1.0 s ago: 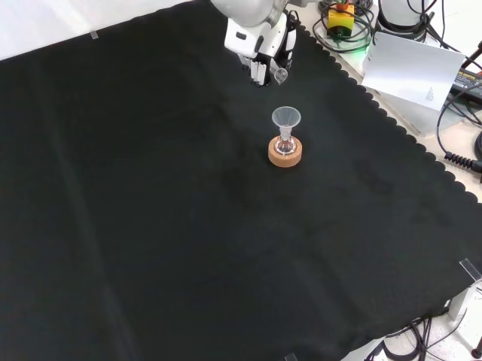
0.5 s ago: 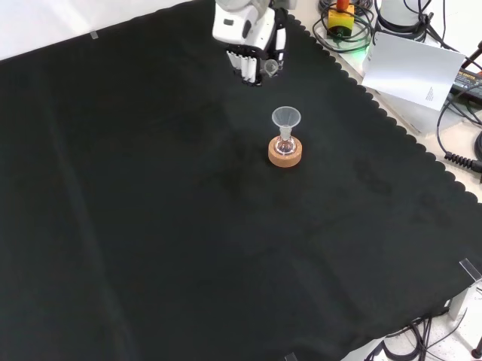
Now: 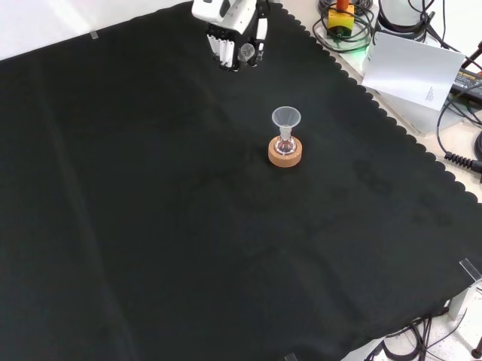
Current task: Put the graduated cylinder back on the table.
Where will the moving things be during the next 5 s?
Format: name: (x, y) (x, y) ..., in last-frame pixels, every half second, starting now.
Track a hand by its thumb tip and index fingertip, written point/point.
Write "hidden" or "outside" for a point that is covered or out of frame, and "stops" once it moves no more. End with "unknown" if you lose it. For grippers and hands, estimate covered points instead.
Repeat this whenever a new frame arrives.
clear glass graduated cylinder: (241, 56) (233, 74) (217, 85) (213, 91) (209, 98) (206, 104) (204, 110) (203, 115) stops
white five-fingered robot hand: (252, 63)/(234, 68) (245, 79)/(226, 83) (228, 90)/(210, 92) (223, 96)/(206, 98) (219, 102)/(202, 104) (216, 109)/(199, 110) (213, 115)/(197, 116) (212, 120)/(196, 121) stops

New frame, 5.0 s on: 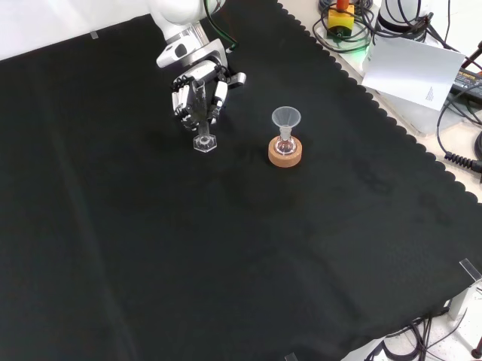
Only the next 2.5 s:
white five-fingered robot hand: (212, 121)/(194, 124) (211, 116)/(191, 121) (214, 112)/(183, 117) (219, 100)/(175, 103) (221, 77)/(171, 76) (224, 55)/(168, 49)

